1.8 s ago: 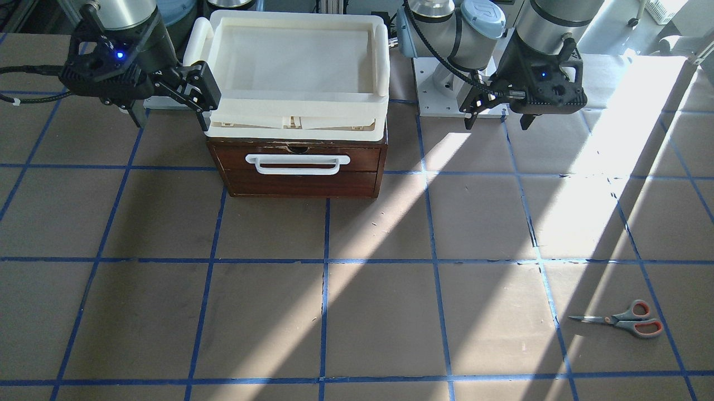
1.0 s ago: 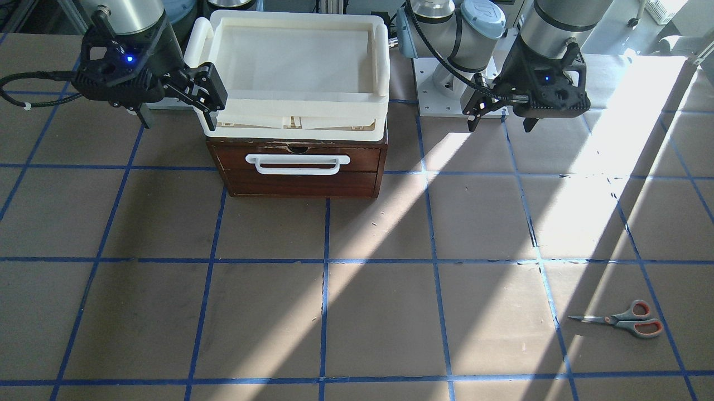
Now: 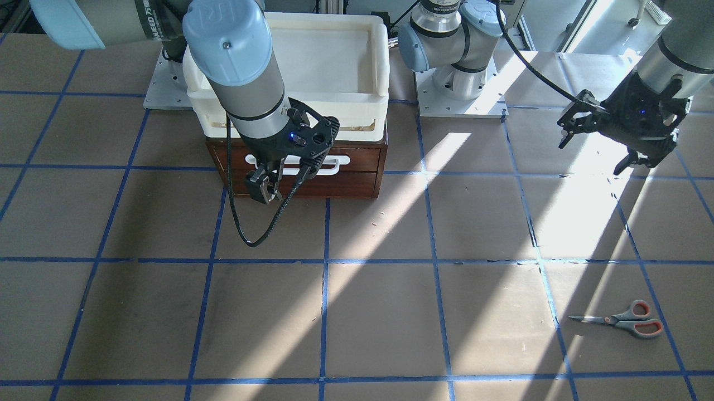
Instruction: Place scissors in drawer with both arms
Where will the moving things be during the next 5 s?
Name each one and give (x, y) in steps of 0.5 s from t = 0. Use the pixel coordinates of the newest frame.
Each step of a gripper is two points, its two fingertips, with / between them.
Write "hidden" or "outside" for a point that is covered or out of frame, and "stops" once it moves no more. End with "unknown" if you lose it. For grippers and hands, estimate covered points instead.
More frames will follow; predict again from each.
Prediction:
scissors with orange-grey handles: (625, 320) (625, 320) (625, 320) (625, 320) (625, 320) (625, 320) (625, 320) (625, 320) (625, 320) (625, 320) (611, 312)
wooden drawer with white handle: (298, 134) (298, 134) (298, 134) (298, 134) (298, 134) (298, 134) (298, 134) (298, 138) (297, 147) (297, 156) (296, 167)
robot's left gripper: (612, 172)/(563, 148) (657, 222)/(614, 187) (662, 264)/(630, 224) (653, 293)/(628, 253) (650, 319)/(628, 280) (640, 330)/(620, 292) (631, 335)/(613, 298) (625, 335)/(610, 300) (622, 332)/(610, 305) (620, 328)/(613, 313) (621, 329)/(616, 314)
robot's right gripper: (300, 152)/(277, 194) (294, 170)/(290, 217) (290, 159)/(292, 204) (293, 159)/(295, 203) (300, 159)/(302, 202) (299, 159)/(302, 200) (299, 162)/(301, 198) (298, 169)/(300, 199) (297, 184)/(299, 215) (298, 199)/(300, 231) (293, 215)/(295, 246)

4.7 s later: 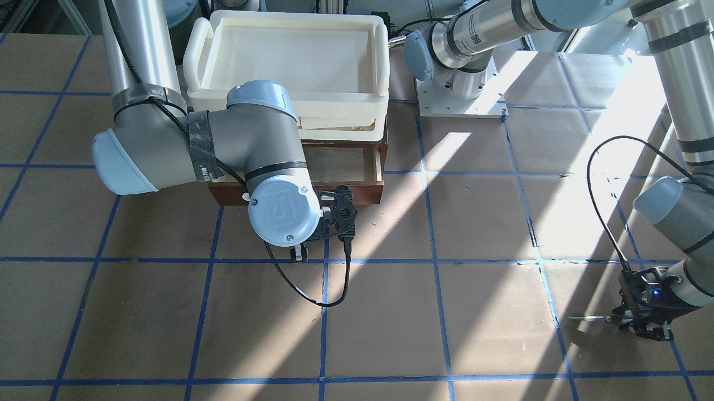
scissors with orange-grey handles: (625, 320) (605, 309) (585, 298) (572, 289) (560, 282) (540, 273) (520, 265) (489, 252) (447, 236) (401, 218) (356, 200)
wooden drawer with white handle: (297, 159) (296, 171) (295, 182) (294, 191) (293, 197) stops
robot's left gripper: (620, 328)/(615, 314) (616, 326)/(610, 311) (587, 310)/(582, 294) (571, 297)/(567, 281) (562, 290)/(558, 273) (547, 281)/(543, 265) (514, 274)/(513, 257) (482, 262)/(483, 246) (434, 244)/(436, 229) (374, 222)/(376, 207) (333, 202)/(336, 187)
robot's right gripper: (296, 204)/(299, 235) (292, 222)/(295, 253) (292, 236)/(295, 265) (292, 248)/(295, 276) (288, 254)/(291, 282) (288, 258)/(292, 284) (290, 260)/(293, 288) (290, 242)/(293, 291) (258, 196)/(241, 245) (231, 138)/(188, 173) (231, 116)/(172, 127)

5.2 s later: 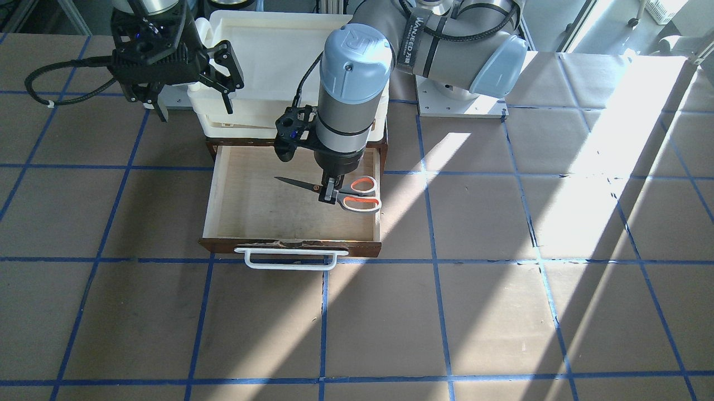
scissors with orange-grey handles: (337, 193) (334, 201) (331, 209) stops
robot's left gripper: (328, 200)/(331, 186) (321, 200)/(325, 186) (319, 203)/(323, 189) (317, 209)/(324, 181) (332, 202)/(322, 165) (396, 196)/(352, 165) (487, 190)/(430, 177) (528, 178)/(470, 172) (536, 166)/(482, 163) (532, 155)/(479, 153) (529, 151)/(477, 150)
robot's right gripper: (229, 111)/(169, 118) (229, 109)/(169, 113) (221, 101)/(160, 104) (214, 101)/(153, 103) (214, 101)/(154, 103) stops

